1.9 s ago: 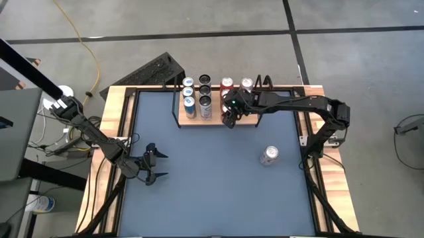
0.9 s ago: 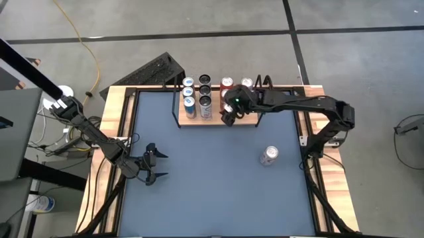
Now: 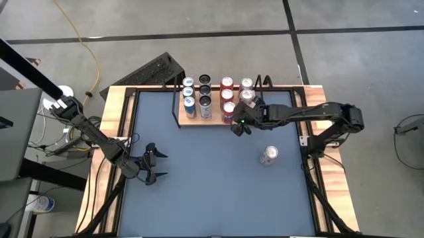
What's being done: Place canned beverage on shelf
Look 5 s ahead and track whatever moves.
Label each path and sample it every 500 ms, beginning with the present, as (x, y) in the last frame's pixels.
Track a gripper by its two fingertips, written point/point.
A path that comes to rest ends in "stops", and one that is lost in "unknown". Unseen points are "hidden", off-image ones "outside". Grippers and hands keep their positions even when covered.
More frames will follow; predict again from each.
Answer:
robot's right gripper: (238, 113)/(239, 113) (235, 111)/(235, 111) (235, 112)/(235, 112) (238, 111)/(238, 111) (235, 114)/(235, 114) (240, 130)/(240, 130) (270, 153)/(272, 150) (268, 148)/(275, 137) (272, 151)/(277, 139) (272, 153)/(276, 141) (273, 158)/(273, 145)

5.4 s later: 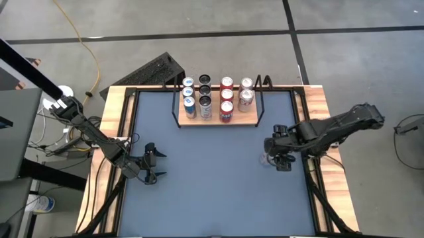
silver soda can: (269, 156) (267, 156) (264, 153) (266, 147) (262, 142) (249, 126) (245, 116) (246, 113) stops
robot's right gripper: (272, 159)/(272, 146) (272, 159)/(272, 147) (271, 160)/(271, 145) (271, 162)/(271, 148) (267, 158)/(267, 146) (249, 139)/(251, 127) (244, 128)/(246, 117) (247, 119)/(249, 108) (246, 118)/(249, 106) (247, 116)/(251, 103) (247, 115)/(252, 103)

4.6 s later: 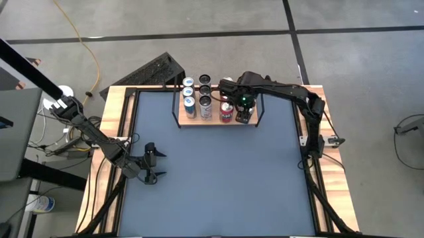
robot's left gripper: (168, 157)/(167, 172) (168, 157)/(167, 172) (168, 157)/(167, 172) (168, 157)/(167, 172) (168, 157)/(167, 172) (177, 154)/(174, 172) (173, 142)/(170, 158) (169, 141)/(166, 157) stops
robot's right gripper: (247, 116)/(251, 103) (247, 114)/(252, 102) (237, 105)/(242, 92) (239, 118)/(243, 104) (245, 126)/(248, 112) (249, 136)/(252, 123) (253, 135)/(254, 130) (255, 139)/(255, 139) (260, 137)/(260, 137) stops

